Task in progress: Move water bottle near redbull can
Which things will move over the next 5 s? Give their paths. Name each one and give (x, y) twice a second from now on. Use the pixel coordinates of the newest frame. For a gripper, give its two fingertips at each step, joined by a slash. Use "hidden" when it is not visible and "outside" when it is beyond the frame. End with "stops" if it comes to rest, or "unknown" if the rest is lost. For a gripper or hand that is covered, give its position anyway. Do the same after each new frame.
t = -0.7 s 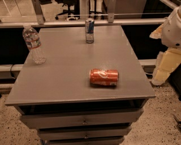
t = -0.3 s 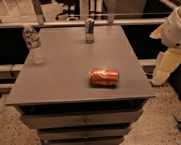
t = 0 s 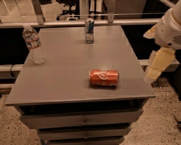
clear plastic water bottle: (34, 44) (34, 44) (34, 44) (34, 44) (34, 44) (34, 44) (34, 44) (34, 44) (34, 44) (35, 43) (38, 41)
robot gripper: (147, 81)/(145, 35) (121, 74)/(121, 33) (103, 69)/(107, 31) (90, 66)/(98, 29) (72, 65)/(82, 29) (52, 65)/(63, 31) (40, 64)/(53, 32) (33, 61)/(46, 32) (27, 58)/(39, 33) (25, 53)/(33, 36) (29, 47)/(35, 36)

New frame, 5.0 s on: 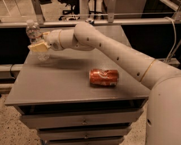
clear plastic water bottle: (38, 41) (53, 34) (70, 31) (88, 30) (105, 29) (106, 27) (104, 28) (102, 29) (100, 29) stops
robot gripper: (29, 47)/(35, 36) (46, 40)/(51, 29) (63, 37)/(67, 27) (80, 36)/(85, 27) (97, 35)/(102, 27) (98, 32)/(103, 26) (96, 33)/(101, 26) (94, 33)/(99, 26) (92, 32)/(97, 26) (91, 32)/(96, 26) (89, 37)/(102, 24)

